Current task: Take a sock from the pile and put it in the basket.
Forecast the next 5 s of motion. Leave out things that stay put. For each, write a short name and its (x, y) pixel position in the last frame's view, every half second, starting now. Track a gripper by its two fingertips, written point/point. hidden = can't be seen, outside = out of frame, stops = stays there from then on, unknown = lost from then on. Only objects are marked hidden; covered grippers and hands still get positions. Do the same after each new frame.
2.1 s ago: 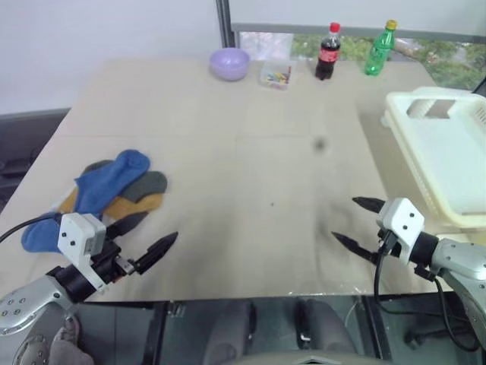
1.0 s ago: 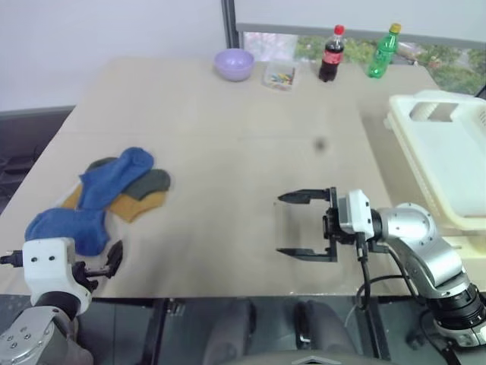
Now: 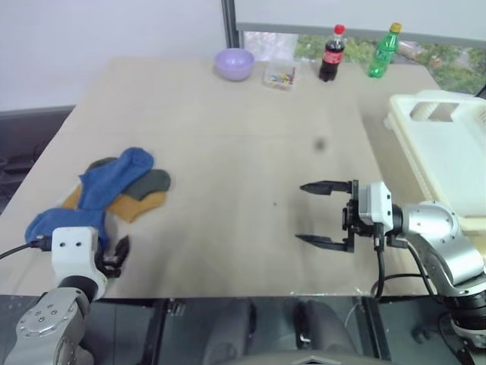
blue sock: (67, 230) (95, 229) (205, 225) (230, 222) (242, 220) (263, 220) (271, 221) stops
blue sock: (113, 179) (115, 179) (118, 182) (119, 181) (121, 181) (119, 181) (119, 181) (119, 181) (119, 181) (120, 181) (132, 178)
mustard yellow sock: (107, 203) (112, 203) (123, 207) stops
left gripper: (88, 235)/(128, 236) (134, 236)/(140, 237) (243, 224)/(246, 227) (243, 220)/(245, 222) (226, 215)/(228, 218) (229, 212)/(233, 216) (193, 208)/(215, 213) (109, 199)/(150, 200) (109, 200)/(131, 202) (118, 203)/(126, 205) (141, 202)/(147, 203)
right gripper: (299, 187)/(295, 235) (304, 183)/(298, 231) (314, 178)/(305, 224) (308, 190)/(301, 221) (294, 206)/(291, 220) (299, 214)/(298, 220) (309, 192)/(301, 215) (311, 159)/(297, 202) stops

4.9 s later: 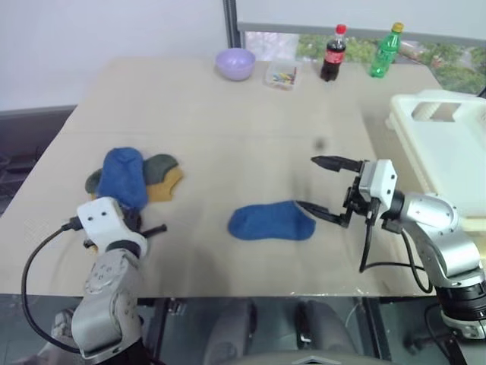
blue sock: (271, 221) (271, 221) (271, 221) (271, 221) (268, 221) (266, 221) (263, 221) stops
blue sock: (123, 179) (169, 174) (226, 170) (240, 170) (238, 170) (236, 166) (234, 153) (244, 167) stops
dark green sock: (131, 174) (131, 174) (131, 174) (130, 174) (128, 175) (124, 176) (121, 178) (118, 179) (113, 182) (110, 183) (109, 183)
mustard yellow sock: (124, 207) (124, 207) (124, 207) (123, 207) (121, 208) (118, 210) (114, 211) (111, 213) (106, 216) stops
left gripper: (128, 207)/(134, 208) (194, 185)/(200, 187) (253, 173)/(256, 176) (253, 172)/(260, 177) (181, 153)/(198, 160) (202, 160)/(206, 164) (205, 145)/(206, 149) (215, 169)/(215, 172) (218, 168)/(218, 172) (219, 163)/(218, 167) (221, 158)/(221, 162)
right gripper: (311, 159)/(295, 201) (311, 159)/(295, 200) (314, 156)/(297, 197) (305, 157)/(288, 195) (264, 167)/(252, 196) (254, 179)/(250, 187) (250, 170)/(249, 174) (266, 164)/(266, 167) (273, 154)/(273, 157) (277, 144)/(276, 147) (279, 137)/(274, 142)

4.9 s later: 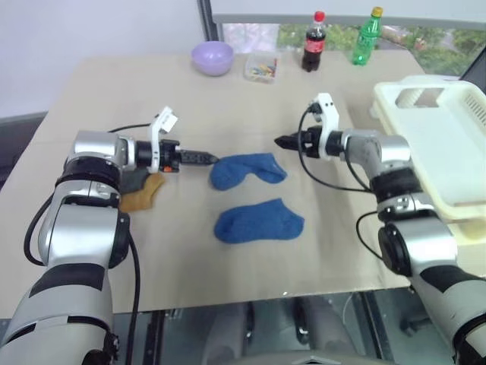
blue sock: (247, 168) (250, 169) (251, 167) (239, 160) (240, 159) (242, 162) (248, 172) (255, 182) (258, 184) (254, 201) (260, 213)
dark green sock: (109, 183) (110, 182) (114, 179) (111, 182) (113, 180) (114, 180) (115, 180) (114, 181) (116, 180) stops
mustard yellow sock: (102, 217) (104, 217) (107, 214) (105, 217) (107, 214) (108, 214) (109, 215) (108, 215) (110, 214) stops
left gripper: (219, 158)/(219, 161) (226, 160)/(229, 163) (240, 179)/(239, 182) (228, 145)/(215, 163) (222, 163)/(234, 170) (223, 177)/(226, 180) (224, 185)/(228, 191) (225, 180)/(234, 194) (220, 182)/(230, 188) (216, 195)/(220, 199) (221, 208)/(223, 212)
right gripper: (276, 138)/(274, 141) (292, 129)/(276, 143) (267, 164)/(258, 173) (270, 146)/(268, 151) (262, 156)/(258, 163) (265, 159)/(261, 167) (277, 167)/(272, 175) (280, 178)/(268, 193) (288, 174)/(283, 180) (288, 192)/(285, 196) (293, 203)/(291, 207)

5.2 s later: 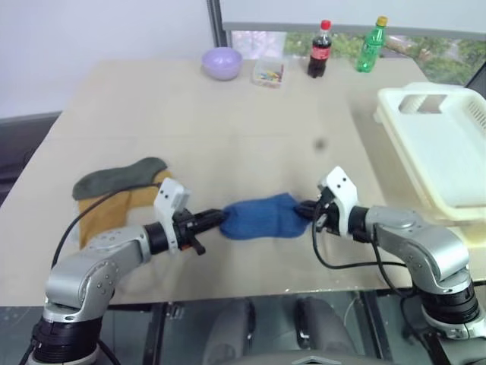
blue sock: (263, 221) (263, 221) (263, 219) (279, 219) (291, 219) (293, 218) (296, 226) (299, 234) (320, 207) (410, 103) (434, 139)
blue sock: (264, 216) (265, 217) (263, 216) (278, 216) (290, 215) (293, 216) (296, 224) (299, 232) (320, 206) (410, 102) (434, 139)
dark green sock: (120, 178) (120, 178) (120, 178) (122, 177) (126, 176) (129, 174) (130, 174) (131, 174) (132, 176) (132, 177) (125, 181)
mustard yellow sock: (113, 211) (113, 211) (113, 211) (116, 211) (120, 209) (122, 207) (123, 207) (124, 207) (126, 208) (125, 209) (118, 214)
left gripper: (226, 214)/(227, 217) (206, 211)/(219, 227) (239, 220)/(256, 234) (266, 213)/(284, 230) (283, 207)/(300, 227) (286, 202)/(295, 225) (264, 208)/(276, 232) (248, 214)/(261, 238) (256, 200)/(270, 225) (284, 166)/(300, 194) (301, 158)/(318, 185)
right gripper: (296, 206)/(295, 210) (313, 203)/(310, 209) (279, 217)/(278, 221) (289, 220)/(288, 224) (302, 212)/(298, 221) (311, 186)/(303, 207) (300, 193)/(293, 216) (298, 209)/(294, 233) (325, 197)/(318, 205) (414, 96)/(411, 103) (433, 132)/(429, 143)

